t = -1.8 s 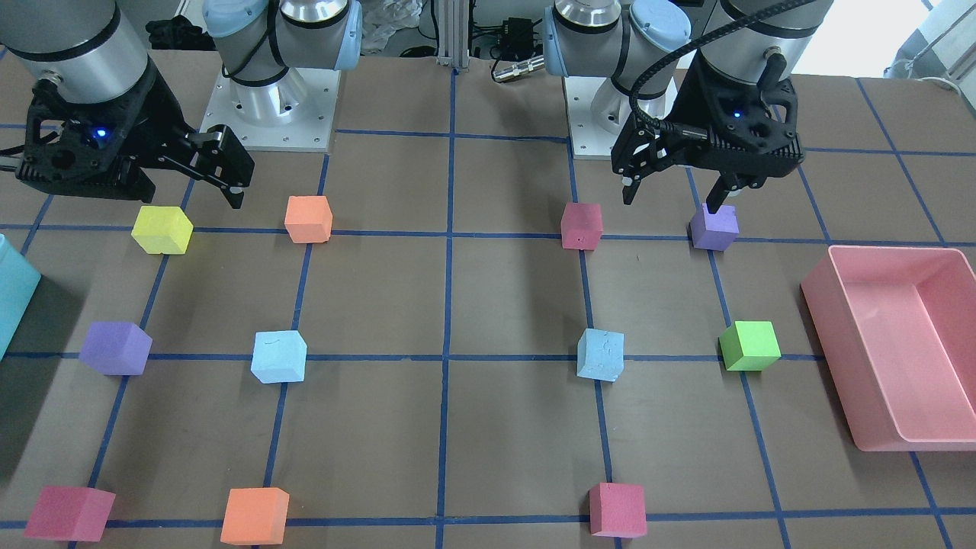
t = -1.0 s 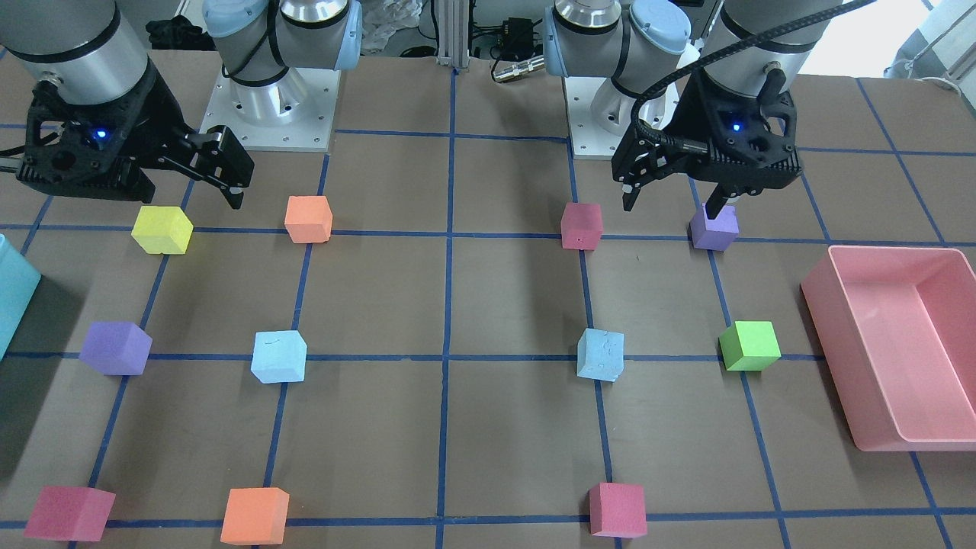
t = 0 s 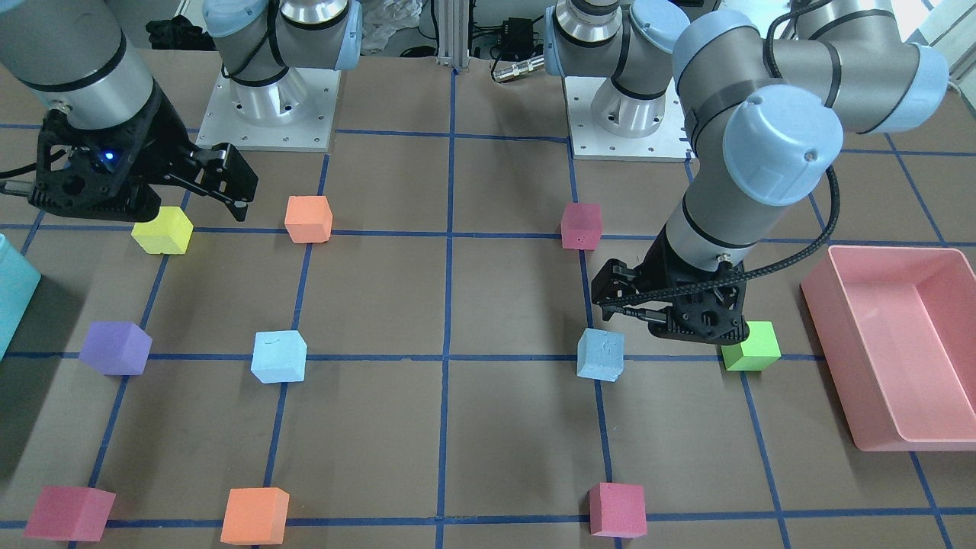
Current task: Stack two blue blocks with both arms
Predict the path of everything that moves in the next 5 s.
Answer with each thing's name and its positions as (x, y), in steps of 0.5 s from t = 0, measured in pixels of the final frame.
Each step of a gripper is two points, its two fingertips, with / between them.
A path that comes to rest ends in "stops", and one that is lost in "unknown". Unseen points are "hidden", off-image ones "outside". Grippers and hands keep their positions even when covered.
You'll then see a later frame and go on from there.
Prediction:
light blue block: (279, 355) (279, 355) (279, 355) (279, 355) (279, 355) (283, 362) (288, 370) (338, 374) (388, 377) (439, 380) (441, 382)
robot's left gripper: (676, 321)/(608, 314) (657, 338)/(594, 332) (636, 360)/(580, 354) (624, 355)/(571, 349) (616, 370)/(577, 366) (612, 373)/(583, 370) (619, 382)/(588, 379) (623, 387)/(591, 384) stops
robot's right gripper: (241, 216)/(160, 211) (254, 292)/(180, 287) (277, 341)/(211, 337) (291, 351)/(230, 347) (306, 351)/(249, 348) (309, 358)/(255, 356) (310, 371)/(273, 369) (400, 379)/(362, 374) (454, 375)/(418, 369) (459, 377)/(425, 371) (464, 384)/(430, 379)

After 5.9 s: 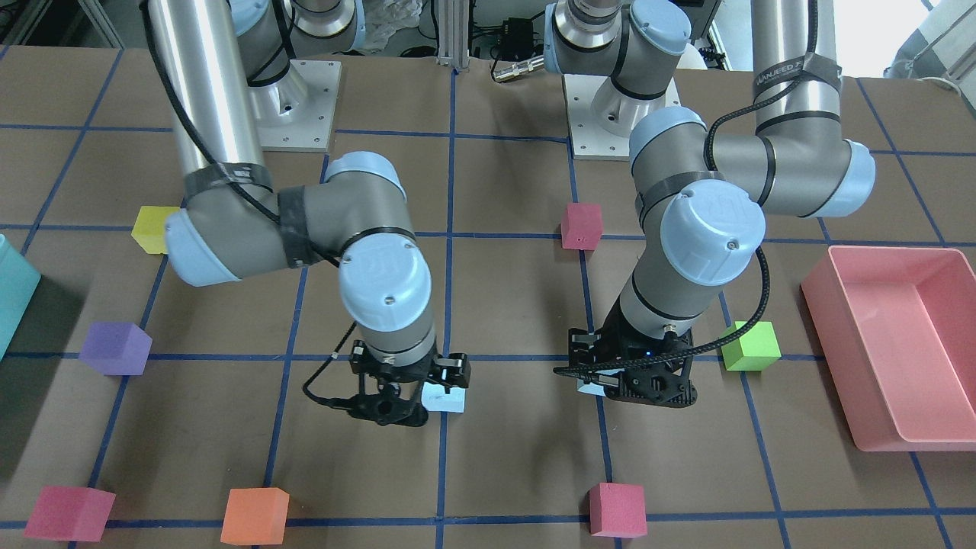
light blue block: (601, 369) (520, 375) (445, 381) hidden hidden hidden (442, 374) stops
robot's left gripper: (621, 383)/(587, 379) (574, 402)/(539, 399) (492, 405)/(457, 404) (475, 390)/(441, 389) (463, 395)/(430, 396) (457, 394)/(424, 394) (455, 391)/(422, 391) (468, 387)/(406, 388) (486, 378)/(417, 378) (639, 335)/(559, 326) (684, 271)/(606, 263)
robot's right gripper: (446, 387)/(386, 378) (331, 369)/(262, 358) (240, 299)/(162, 292) (233, 236)/(151, 230) (274, 216)/(196, 215) (272, 211)/(195, 209) (261, 211)/(183, 207) stops

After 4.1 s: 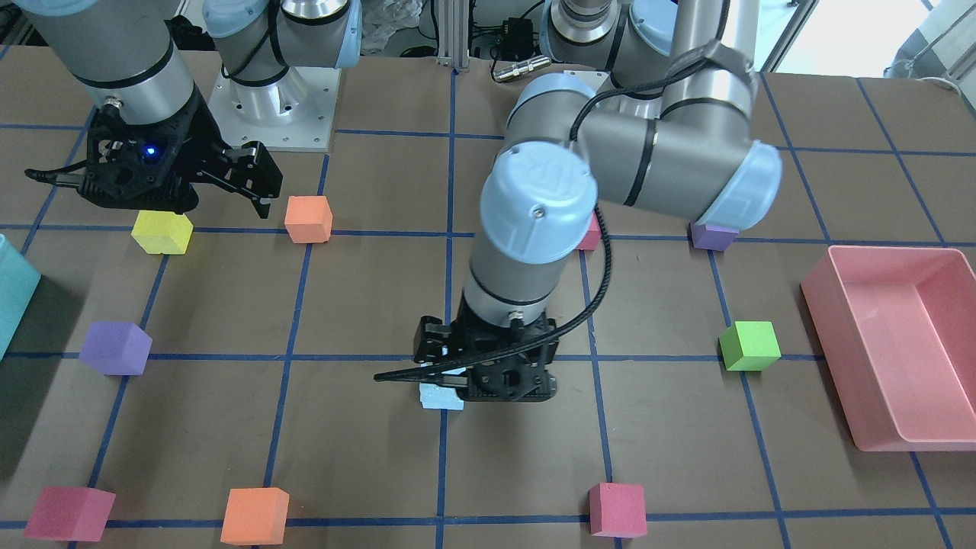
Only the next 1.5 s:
robot's left gripper: (508, 374)/(437, 373) (663, 313)/(583, 304) (686, 267)/(608, 260) (687, 257)/(609, 250)

